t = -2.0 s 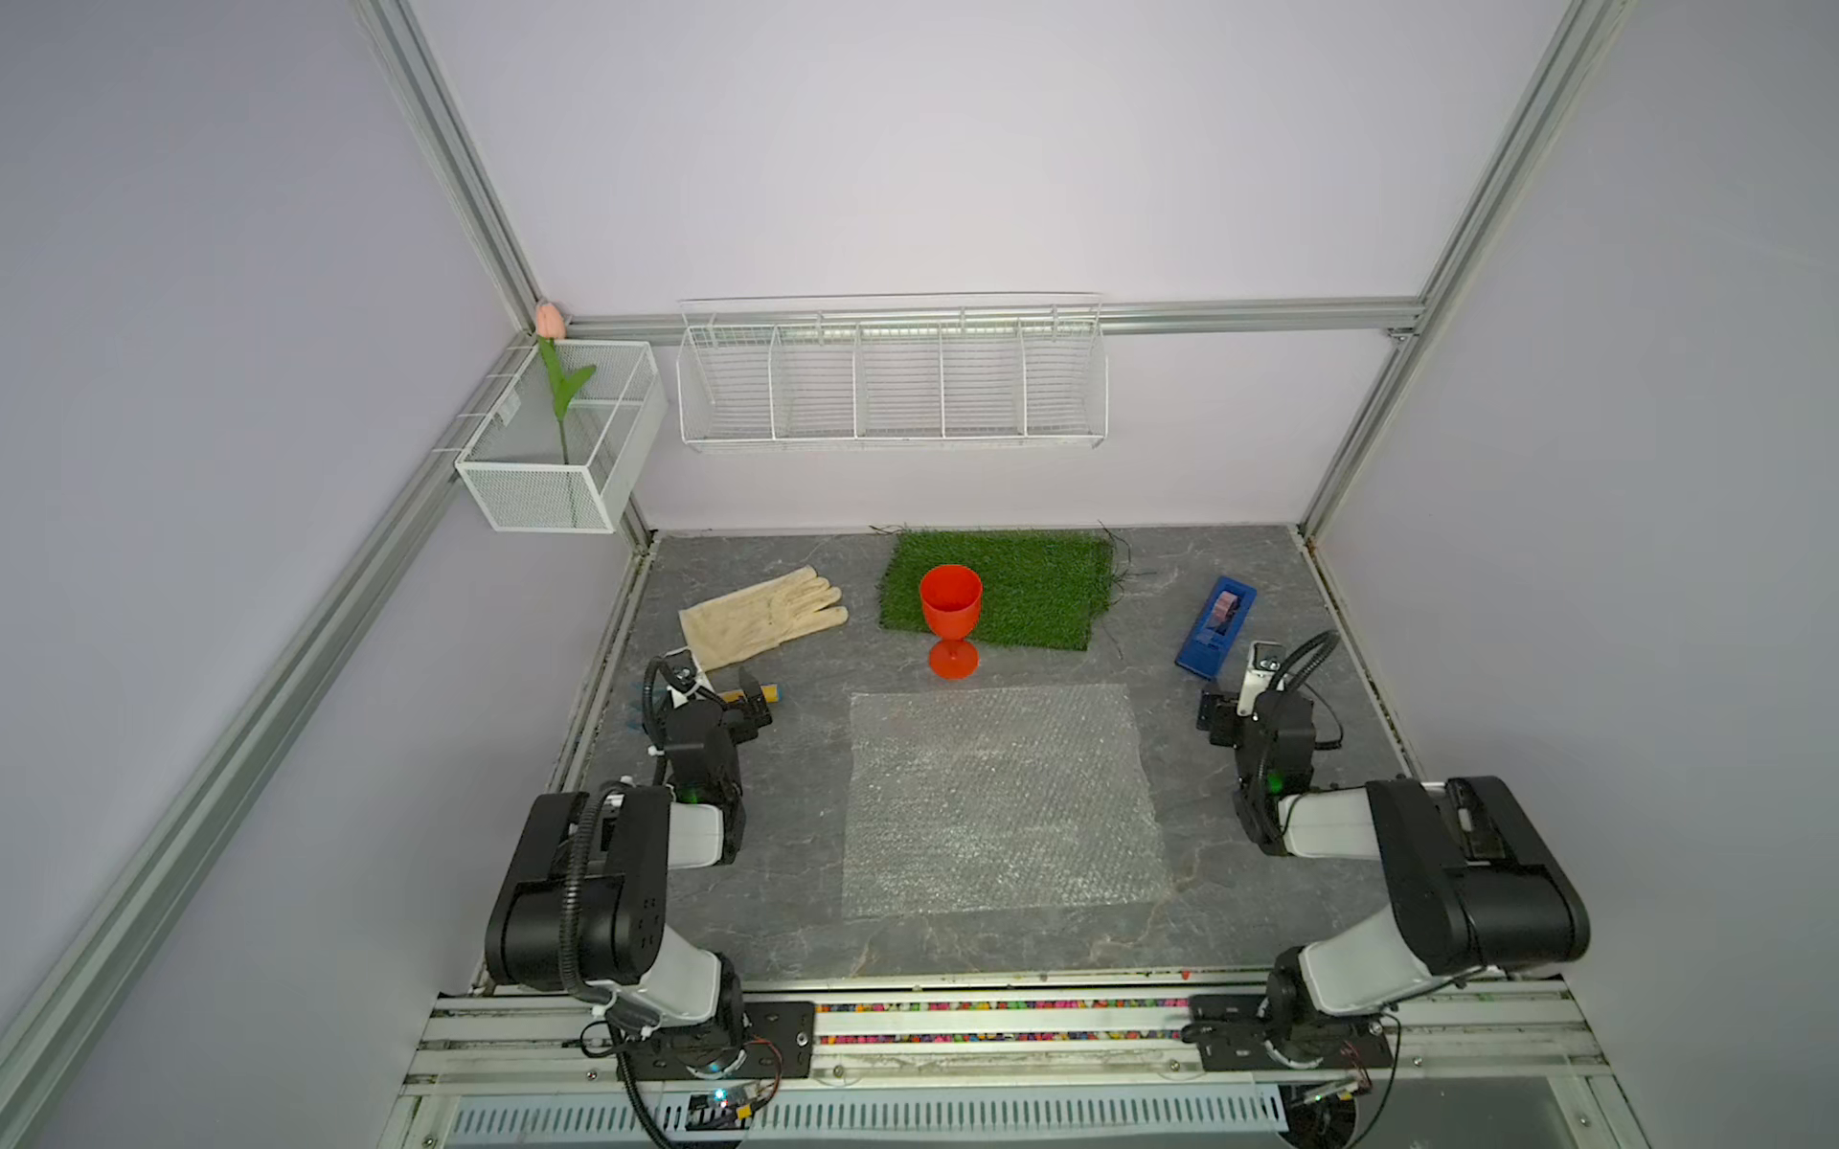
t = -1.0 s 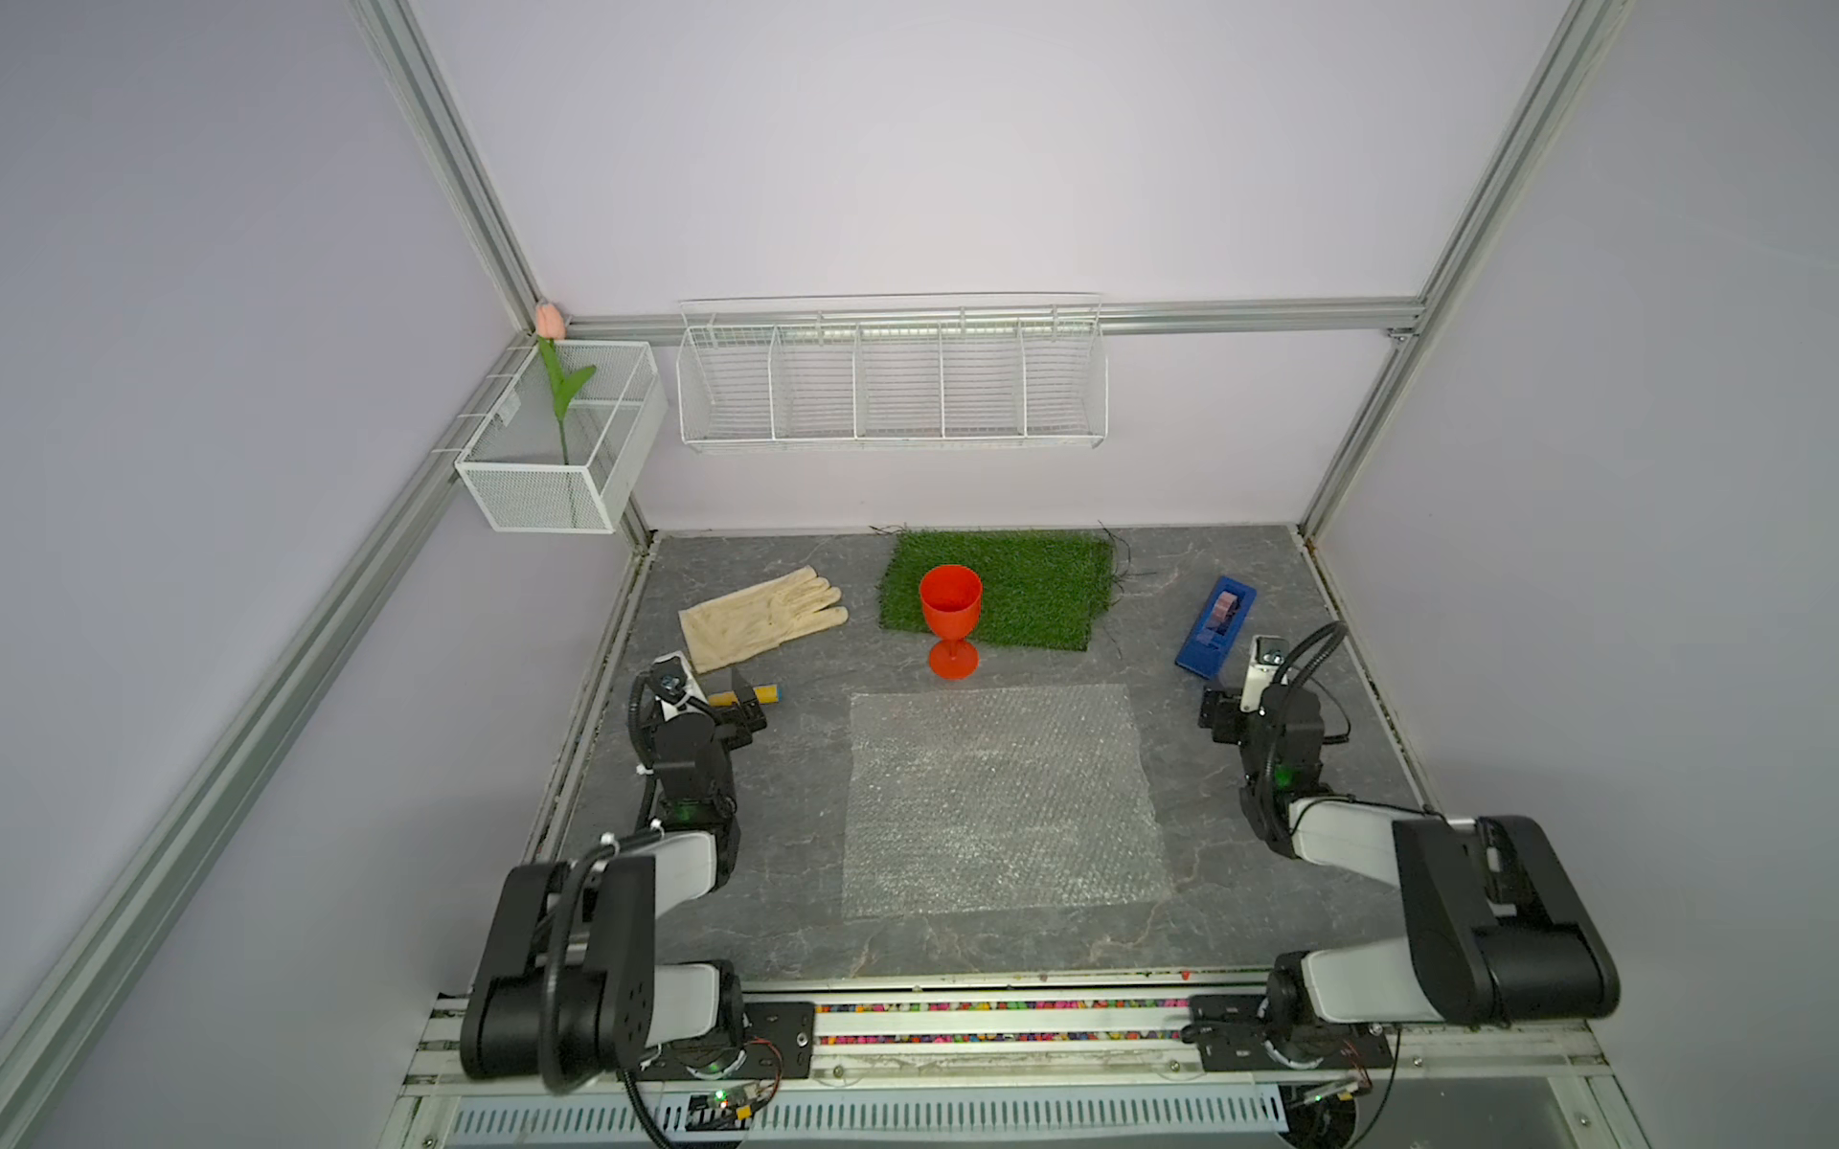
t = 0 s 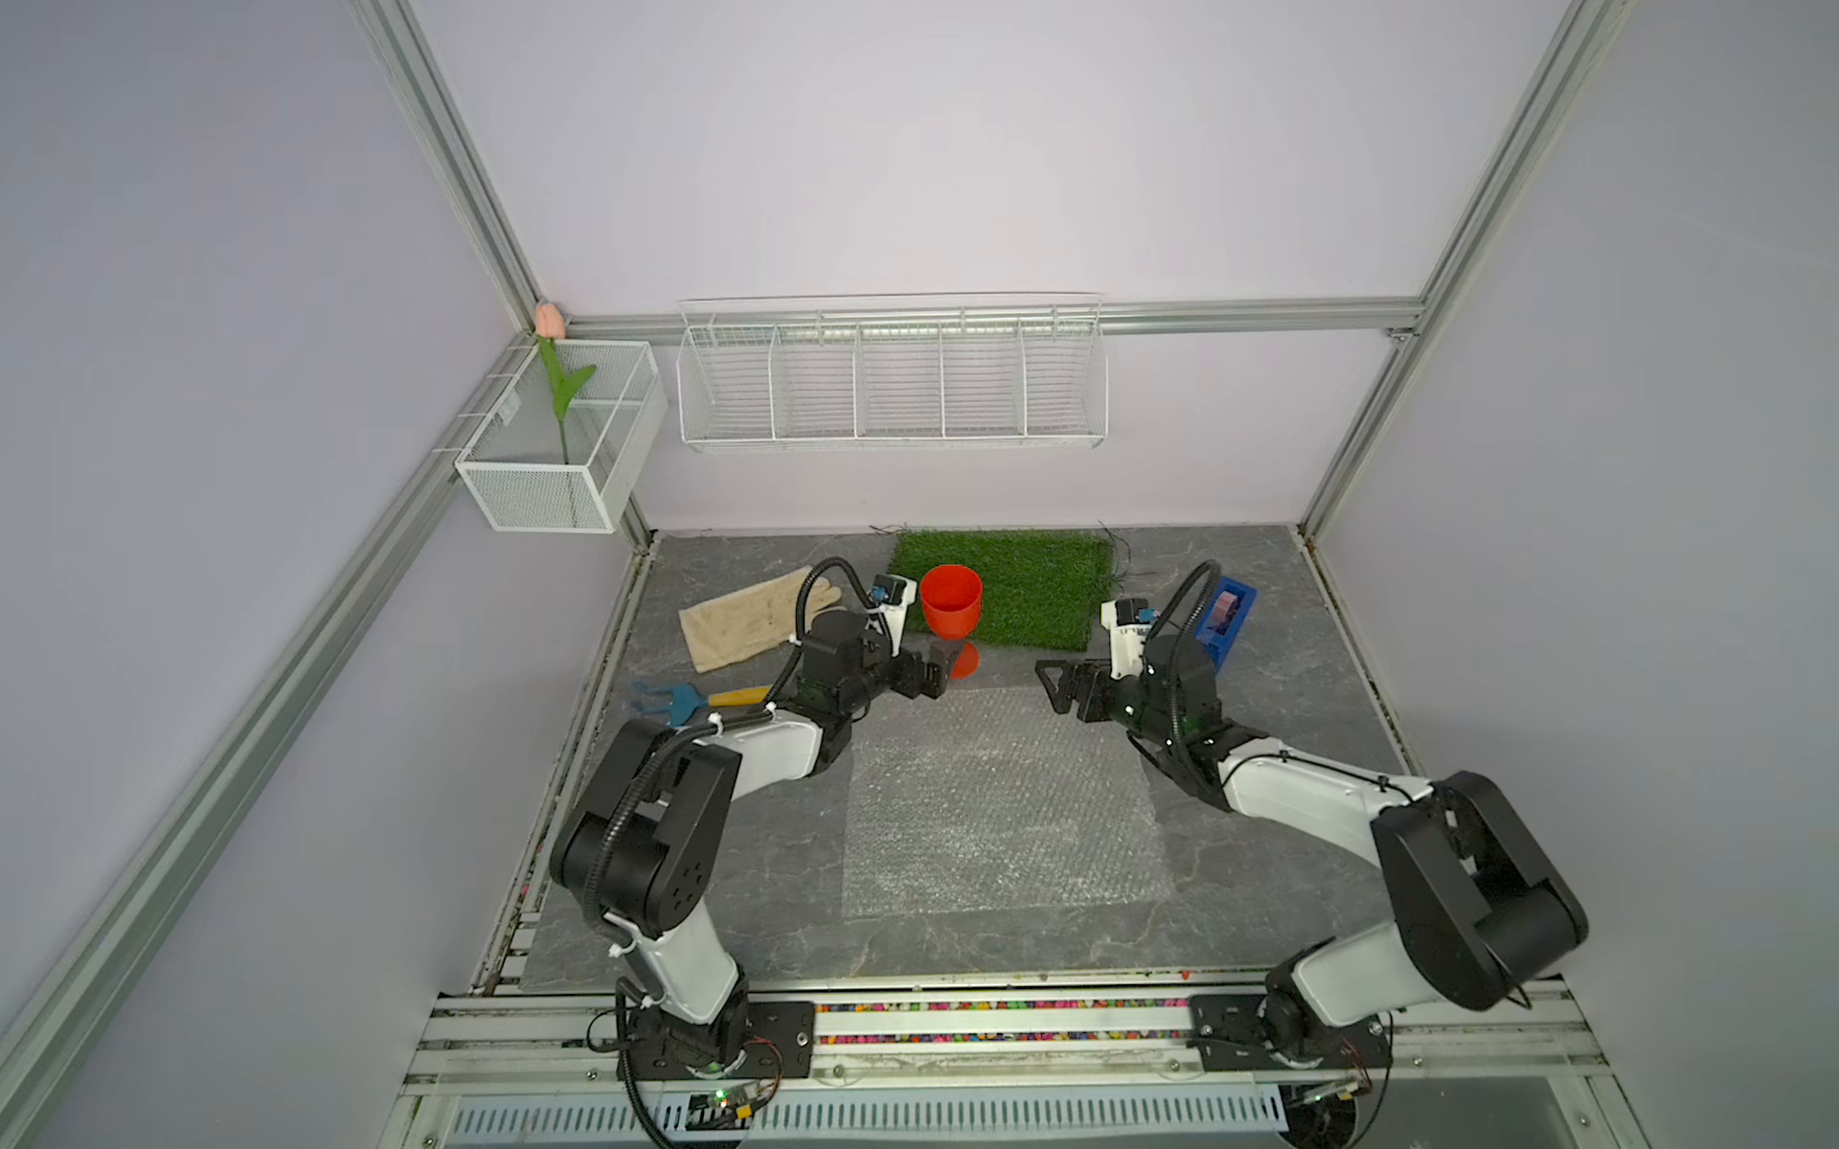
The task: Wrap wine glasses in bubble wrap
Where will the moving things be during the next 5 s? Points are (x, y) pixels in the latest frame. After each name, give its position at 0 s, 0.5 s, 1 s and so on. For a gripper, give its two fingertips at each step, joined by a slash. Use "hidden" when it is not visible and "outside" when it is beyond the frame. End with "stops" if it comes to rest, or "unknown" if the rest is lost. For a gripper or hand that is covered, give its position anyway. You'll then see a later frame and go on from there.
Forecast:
red wine glass: (951, 618) (953, 615) (957, 612) (942, 615) (911, 784) (905, 810) (896, 806) stops
left gripper: (942, 658)/(940, 689) (959, 633)/(954, 664) (963, 615)/(960, 641) (954, 618)/(948, 646) (945, 744)/(891, 761) (934, 773)/(874, 781) (926, 770)/(860, 783) (921, 760)/(847, 777) (867, 792)/(843, 811) (850, 818)/(847, 836) (855, 827)/(853, 844)
right gripper: (1037, 664)/(1054, 710) (1035, 656)/(1052, 703) (1031, 652)/(1049, 698) (1031, 652)/(1049, 698) (1037, 666)/(1049, 710) (1040, 666)/(1049, 710) (1037, 666)/(1046, 707) (1028, 670)/(1041, 709) (981, 694)/(1008, 730) (951, 716)/(982, 750) (948, 716)/(980, 750)

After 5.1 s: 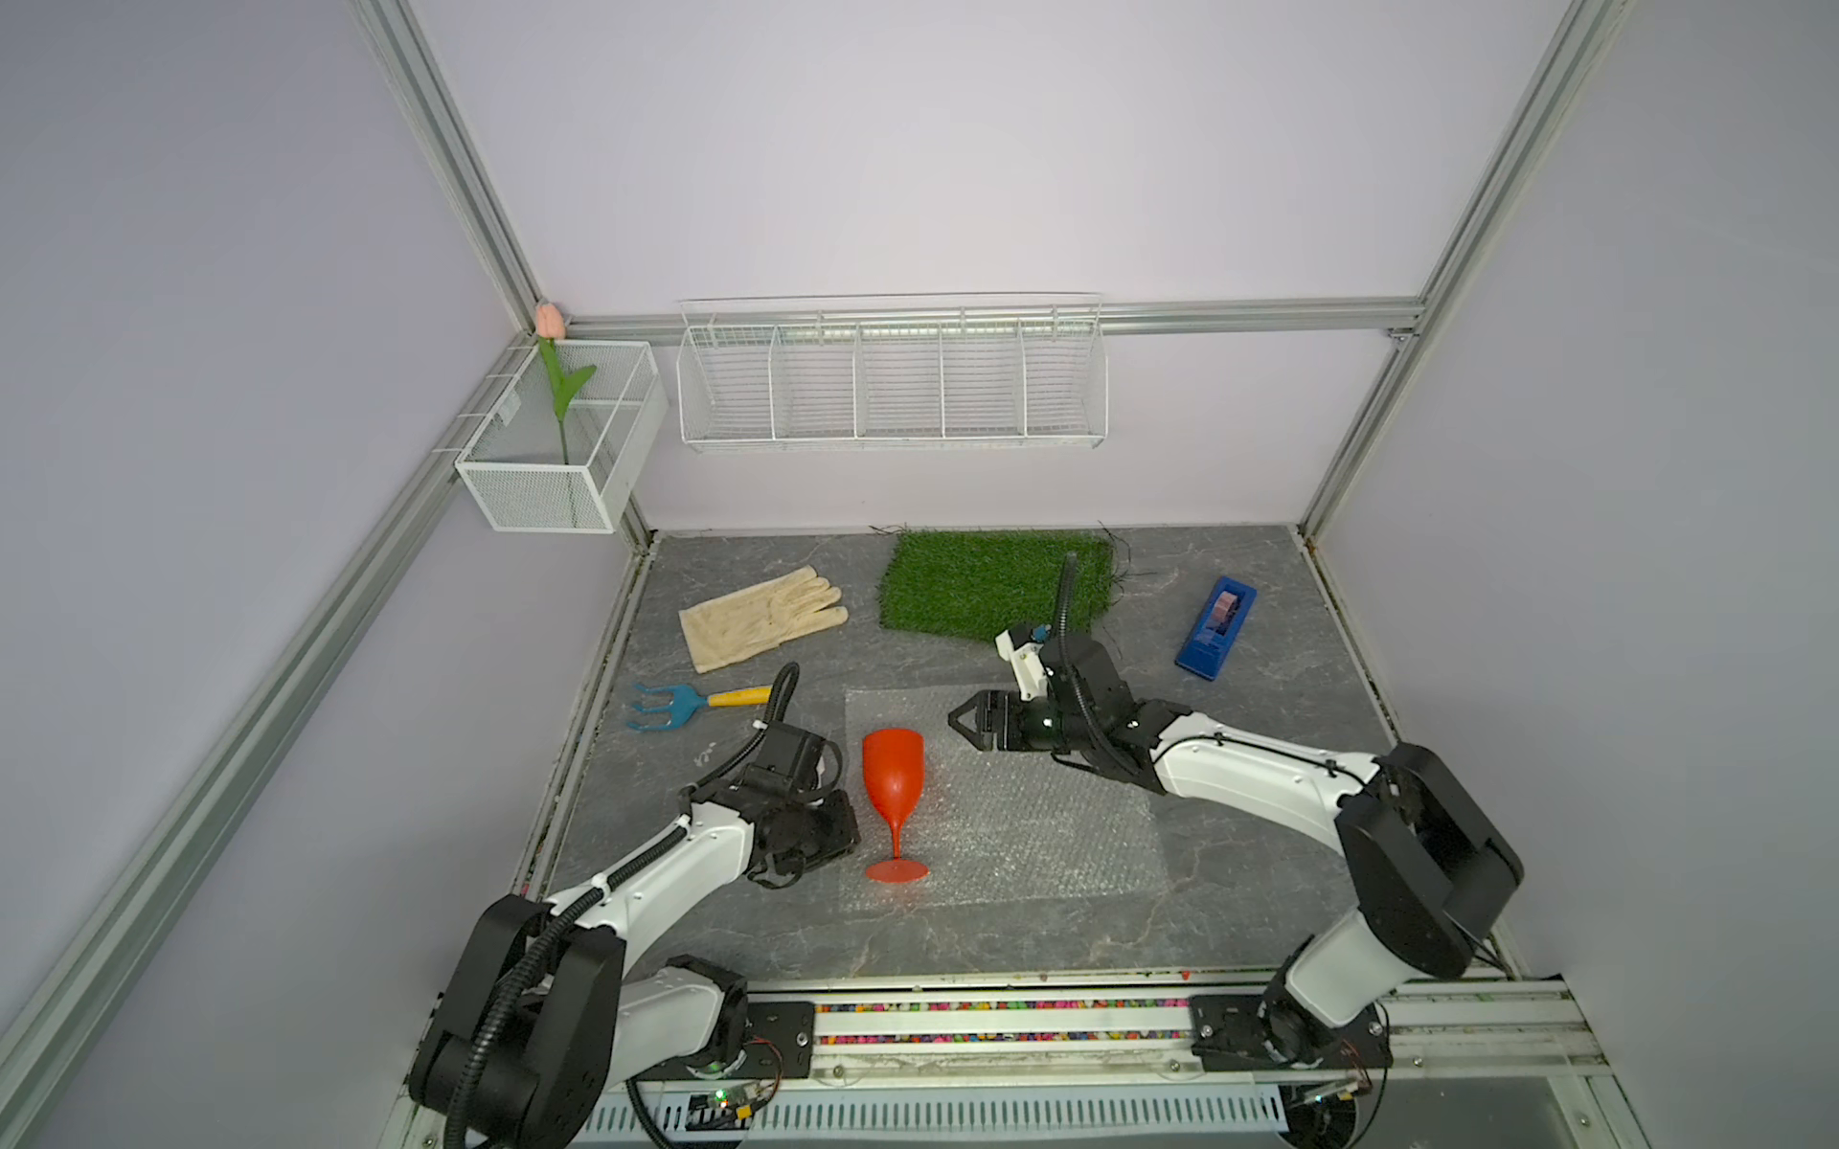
red wine glass: (894, 796) (897, 790) (940, 783) (962, 780) (972, 779) (977, 779) (980, 781) (984, 782) (995, 784) stops
clear bubble wrap sheet: (997, 796) (1000, 793) (1018, 786) (1029, 779) (1036, 774) stops
left gripper: (856, 827)/(853, 845) (856, 824)/(853, 836) (895, 788)/(892, 797) (939, 780)/(937, 789) (983, 783)/(980, 792) (1001, 784)/(998, 793) (1006, 783)/(1003, 792) (1009, 769)/(1004, 781) (1003, 725)/(989, 762) (978, 734)/(969, 763) (989, 743)/(980, 760)
right gripper: (948, 715)/(980, 750) (951, 724)/(983, 758) (956, 744)/(987, 776) (972, 747)/(1003, 777) (996, 731)/(1026, 765) (990, 728)/(1019, 759) (984, 733)/(1012, 764) (998, 739)/(1019, 768) (1023, 744)/(1036, 776) stops

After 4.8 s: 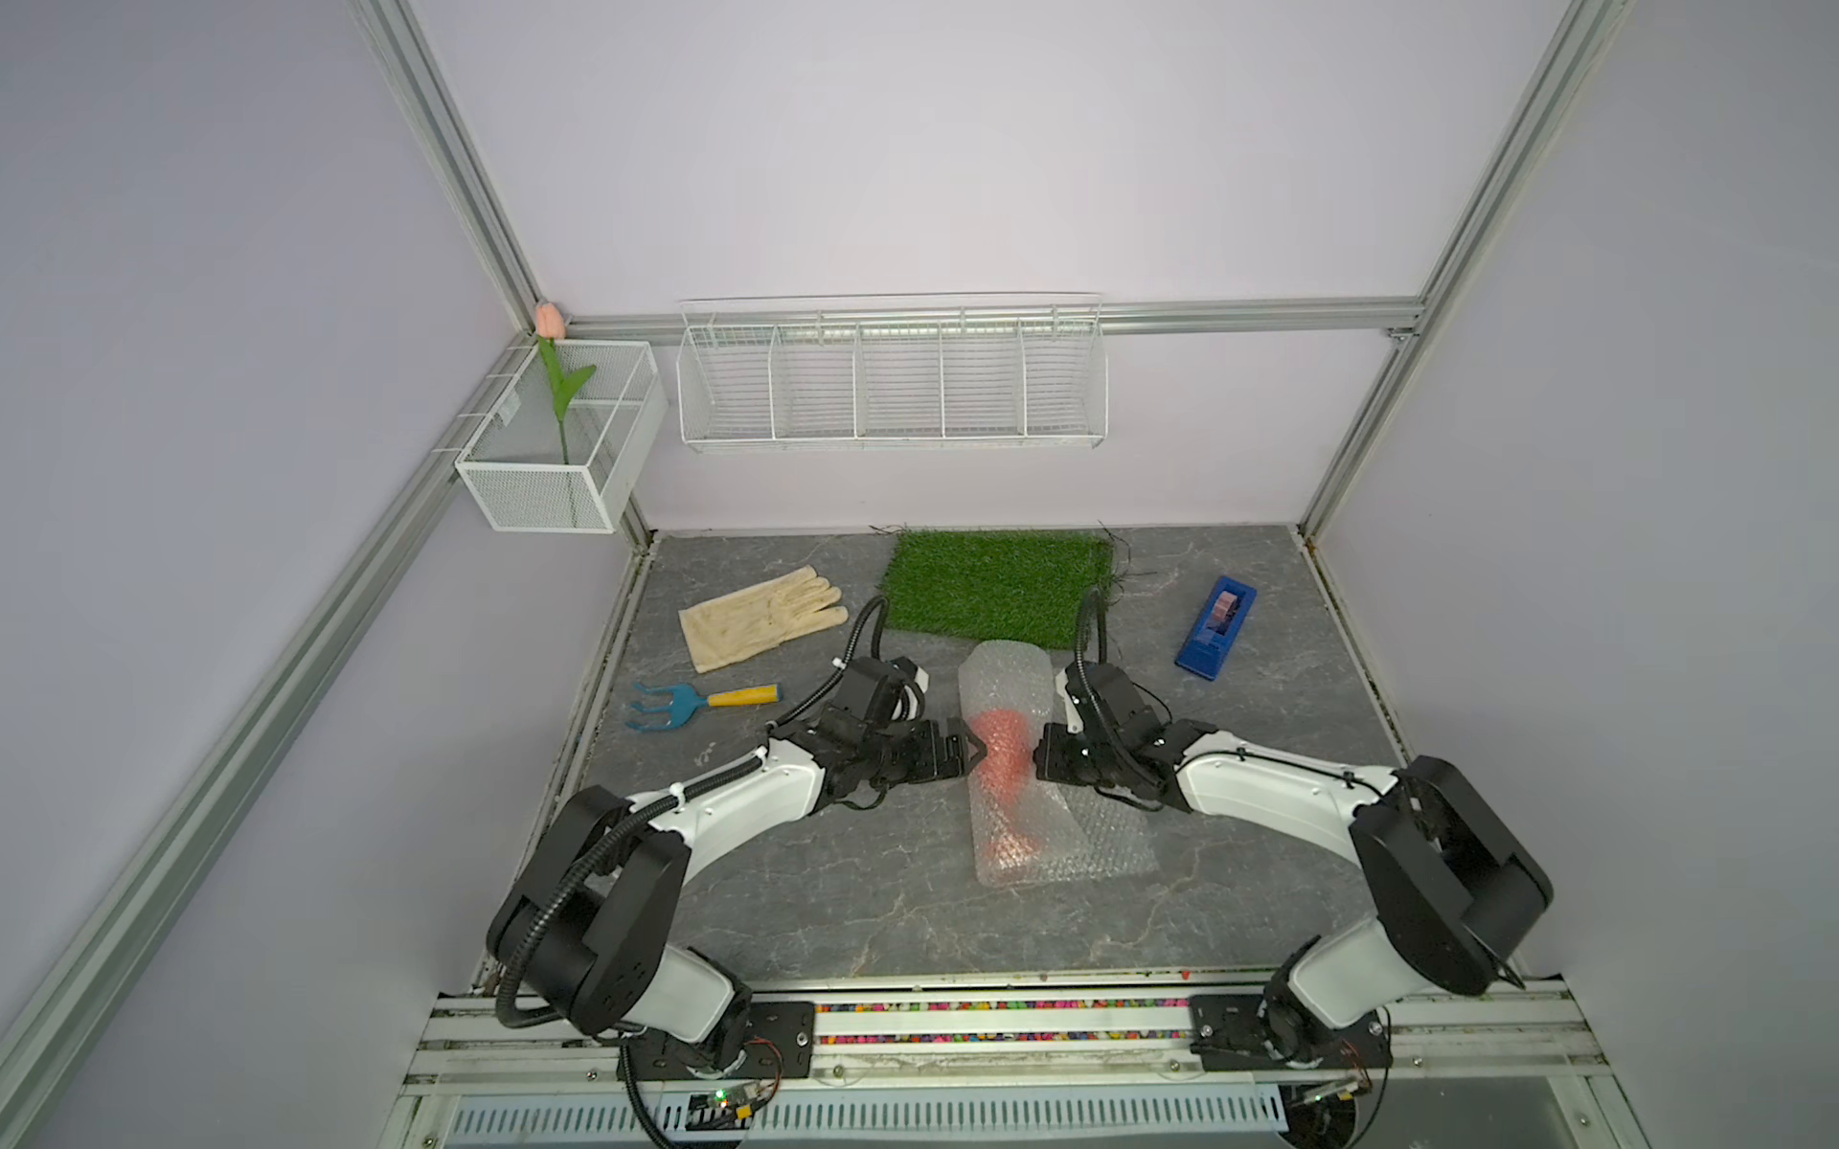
red wine glass: (1000, 781) (1000, 781) (998, 781) (988, 781) (980, 781) (973, 783) (967, 785) stops
clear bubble wrap sheet: (1049, 773) (1037, 770) (1032, 770) (1025, 770) (1019, 770) (1012, 770) (1004, 771) (996, 772) stops
right gripper: (1031, 750)/(1040, 778) (1029, 755)/(1033, 778) (1029, 758)/(1029, 781) (1019, 758)/(1024, 781) (1011, 758)/(1017, 783) (1005, 760)/(1013, 786) (1000, 763)/(1009, 789) (995, 766)/(1006, 792) (994, 774)/(1001, 797) (987, 801)/(998, 826) (1003, 794)/(1017, 822)

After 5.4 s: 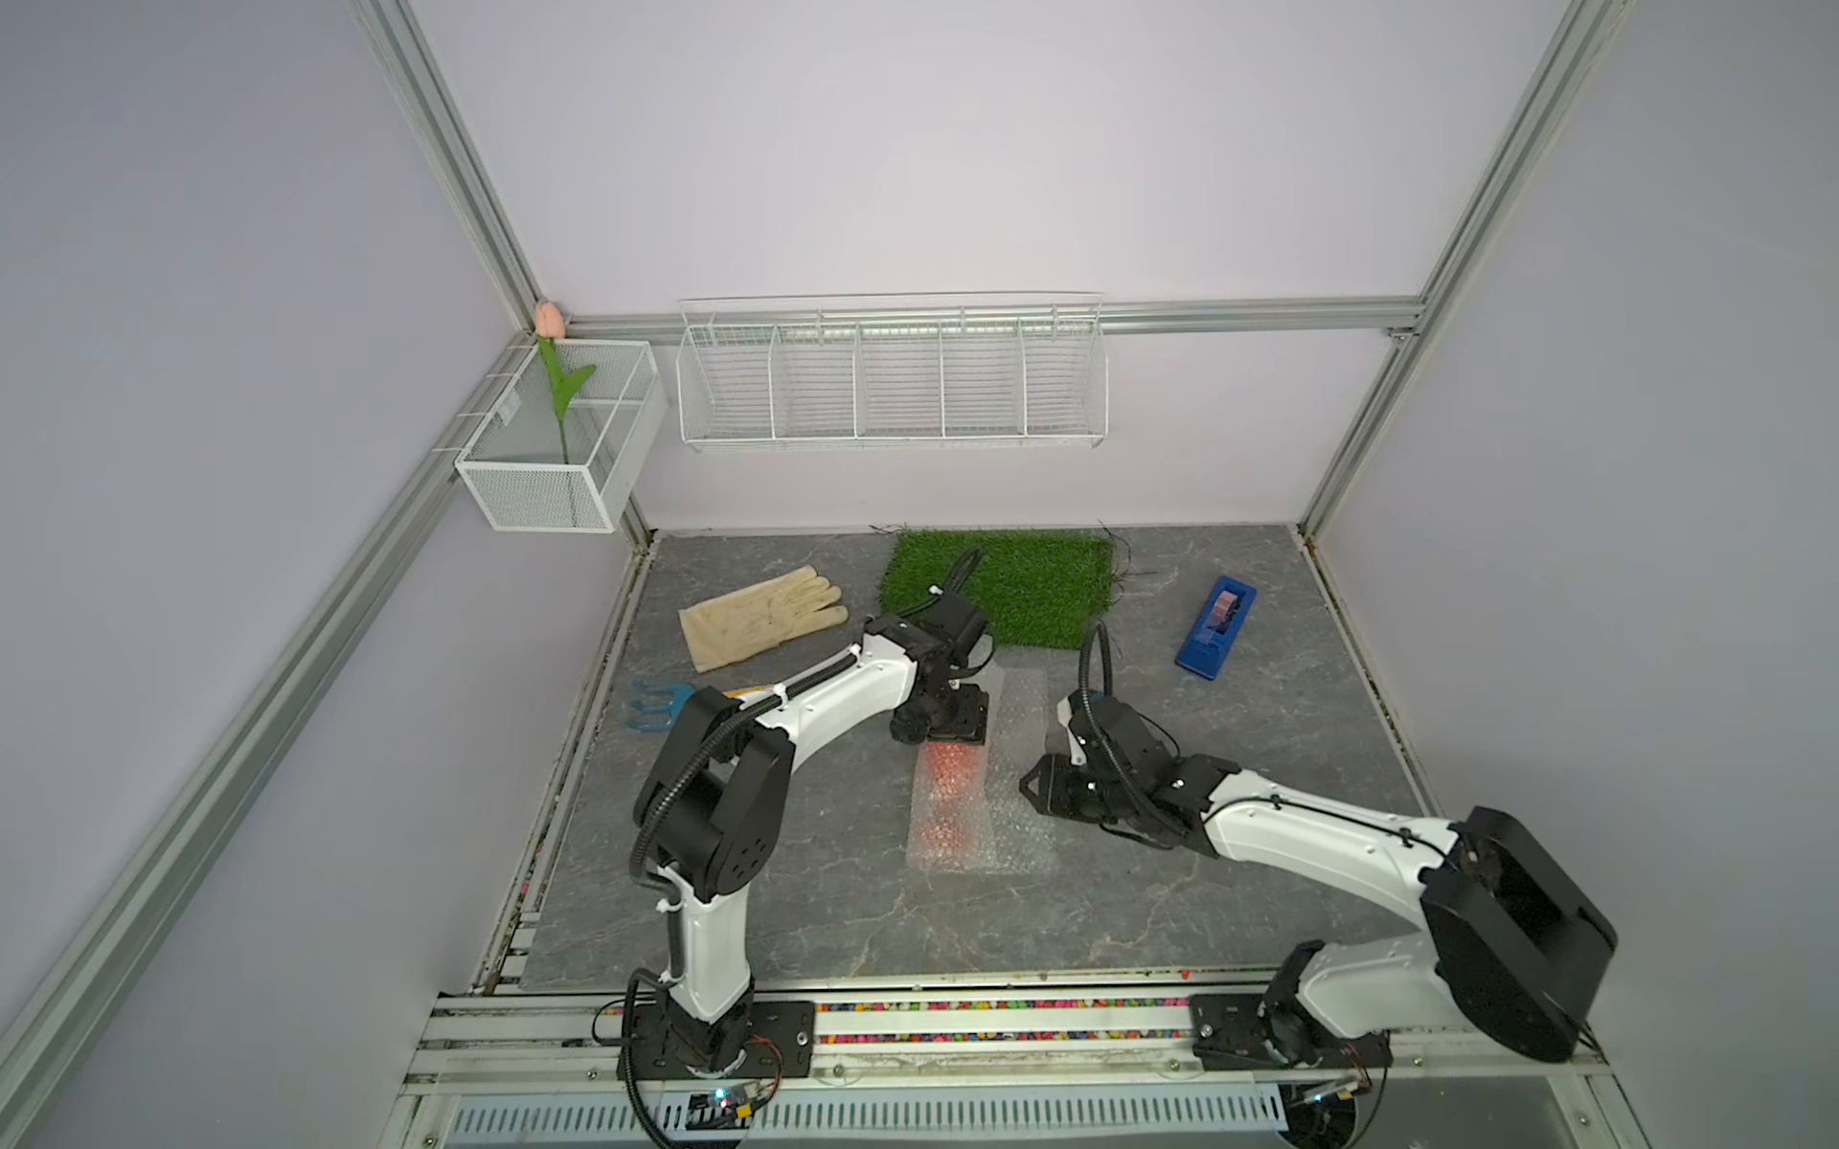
red wine glass: (951, 784) (925, 781) (921, 783) (925, 787) (939, 798) (949, 805) (959, 809) stops
left gripper: (980, 741)/(922, 738) (980, 747)/(922, 730) (984, 751)/(927, 732) (994, 750)/(931, 732) (994, 747)/(928, 741) (994, 749)/(928, 752) (996, 752)/(932, 763) (999, 756)/(939, 772) stops
right gripper: (1020, 781)/(1037, 810) (1046, 764)/(1063, 793) (1019, 754)/(1041, 778) (1003, 750)/(1023, 770) (997, 744)/(1018, 764) (1004, 740)/(1019, 764) (1006, 733)/(1020, 762) (1001, 730)/(1017, 761) (992, 728)/(1011, 761) stops

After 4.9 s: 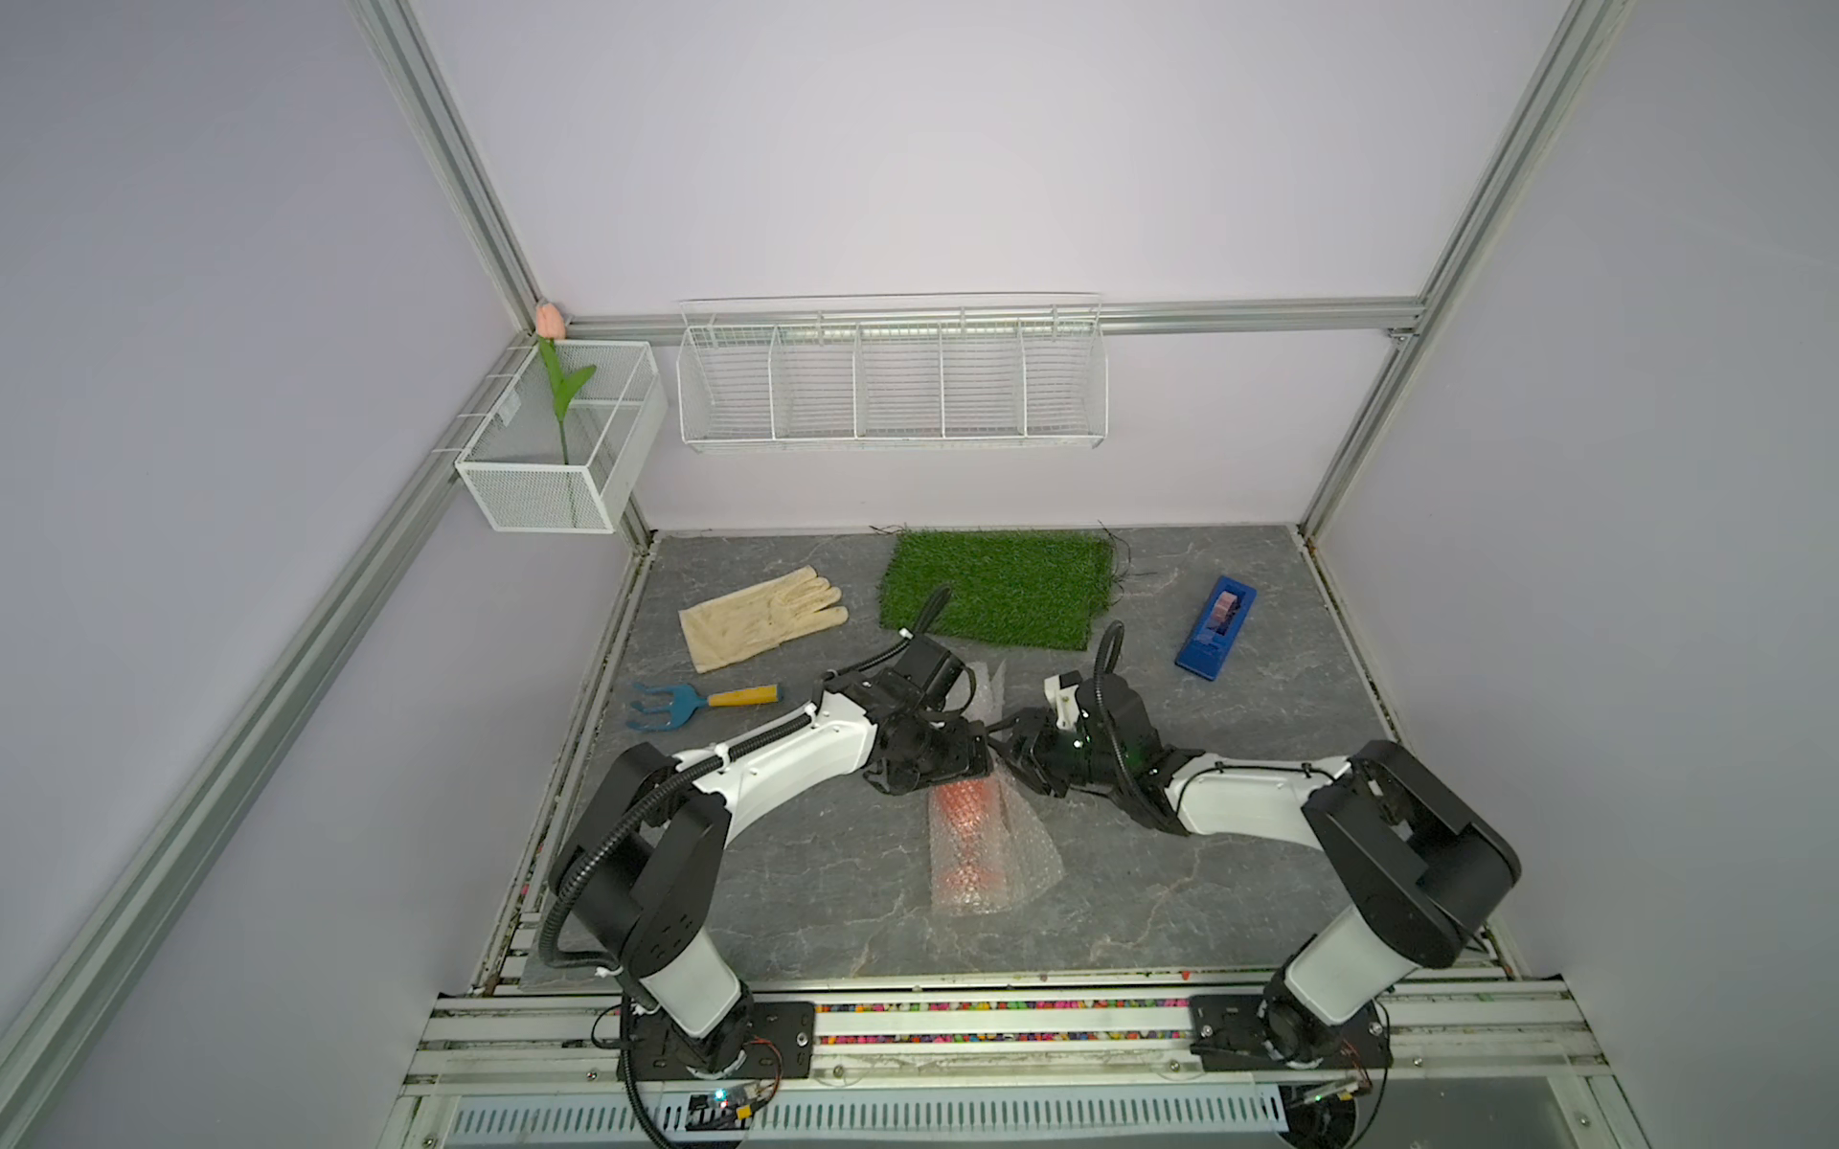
red wine glass: (968, 819) (968, 819) (968, 826) (973, 835) (977, 842) (980, 845) (994, 845) stops
left gripper: (991, 761)/(942, 778) (993, 761)/(945, 778) (1002, 779)/(945, 793) (1007, 792)/(950, 805) (1012, 801)/(954, 813) (1017, 804)/(957, 815) (1026, 808)/(971, 821) (1037, 811)/(988, 827) (1034, 804)/(990, 826) (1024, 792)/(980, 820) (1017, 788)/(977, 818)
right gripper: (986, 730)/(1011, 767) (988, 730)/(1014, 770) (996, 742)/(1019, 780) (1005, 765)/(1026, 793) (1013, 789)/(1033, 807) (1019, 799)/(1037, 814) (1022, 787)/(1037, 805) (1019, 773)/(1037, 799) stops

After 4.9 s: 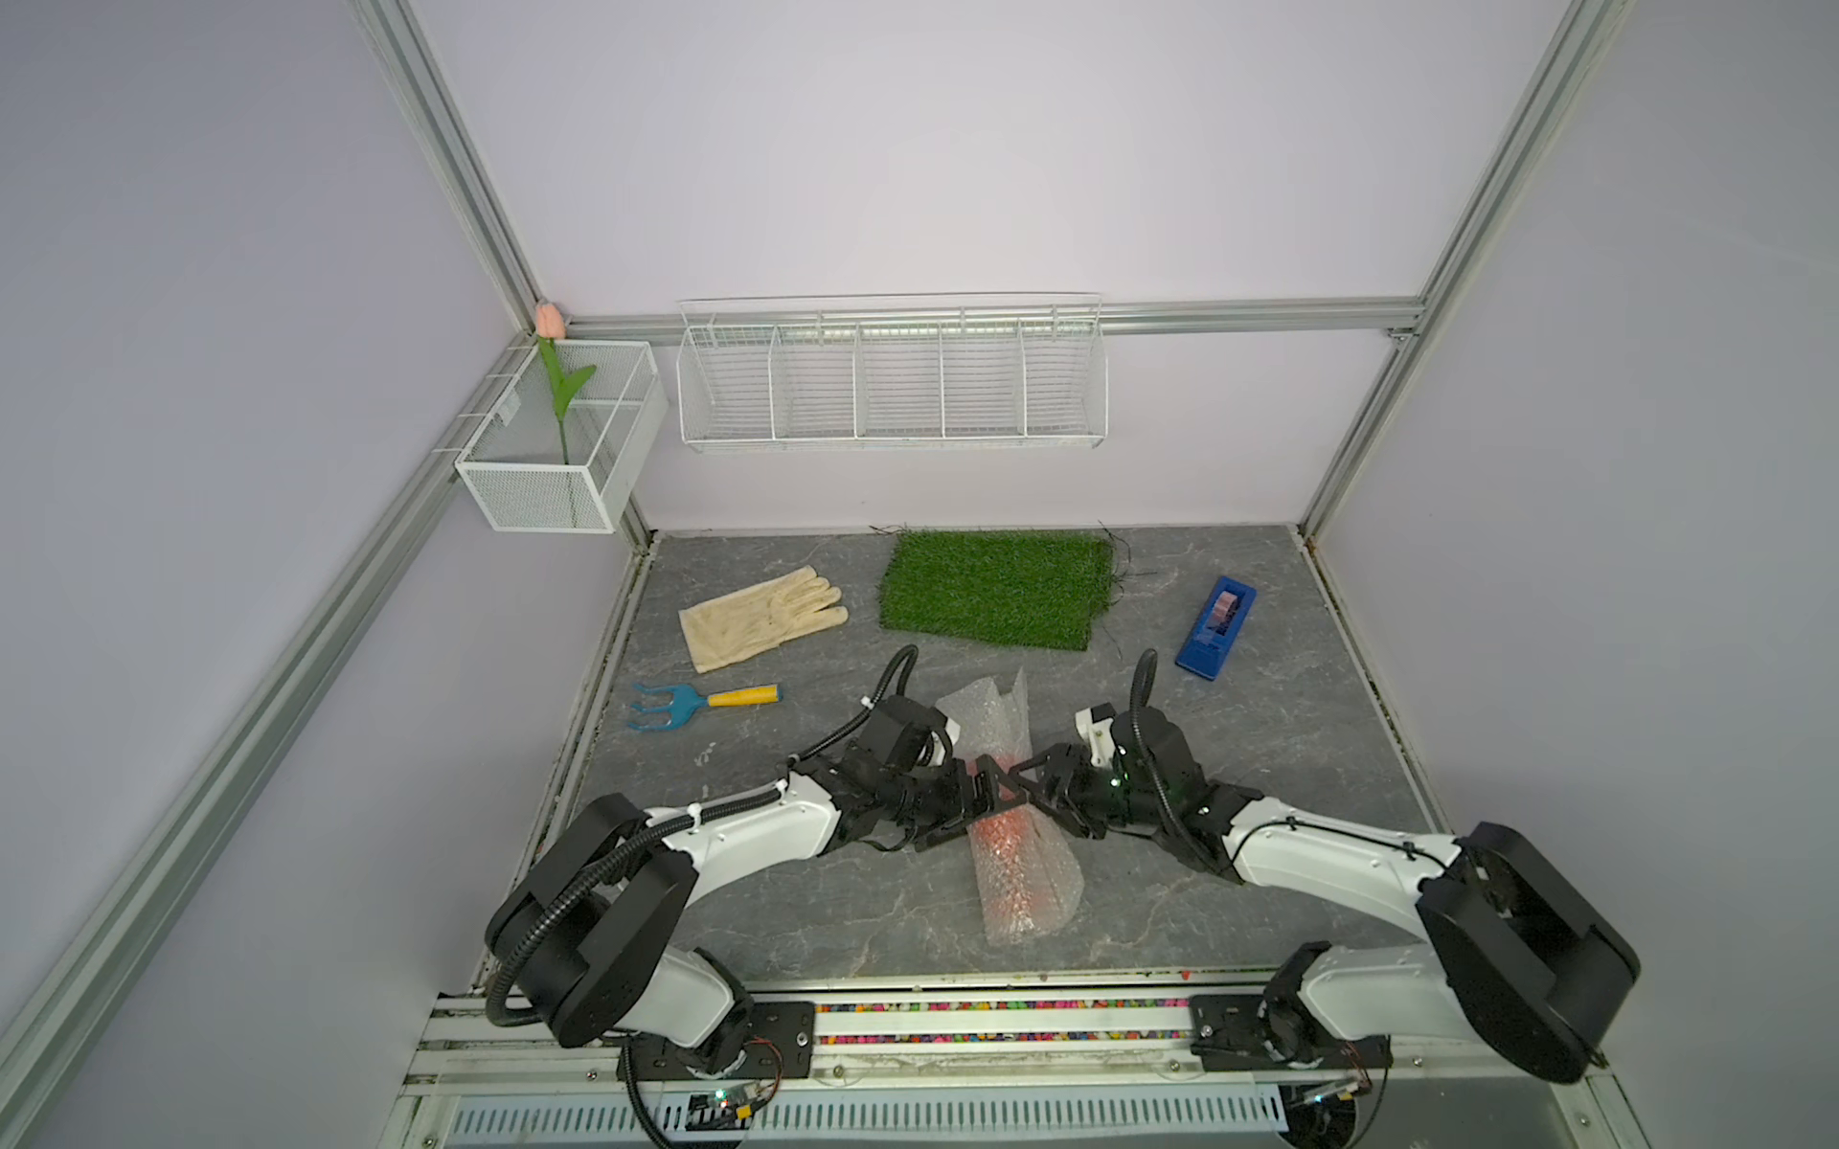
red wine glass: (1006, 842) (1009, 829) (1013, 816) (1037, 804) stops
clear bubble wrap sheet: (1009, 810) (1013, 804) (1019, 797) (1040, 787) stops
left gripper: (1017, 787)/(974, 819) (1018, 793)/(989, 817) (1020, 800)/(1004, 816) (1039, 787)/(1028, 801) (1049, 784)/(1037, 799) (1046, 781)/(1034, 796) (1055, 788)/(1042, 801) (1054, 791)/(1040, 804) (1058, 783)/(1044, 798) (1055, 786)/(1040, 800) (1040, 799)/(1023, 813)
right gripper: (1006, 770)/(1029, 799) (1024, 755)/(1048, 781) (1044, 740)/(1069, 763) (1041, 744)/(1062, 764) (1029, 730)/(1054, 750) (1020, 724)/(1046, 747) stops

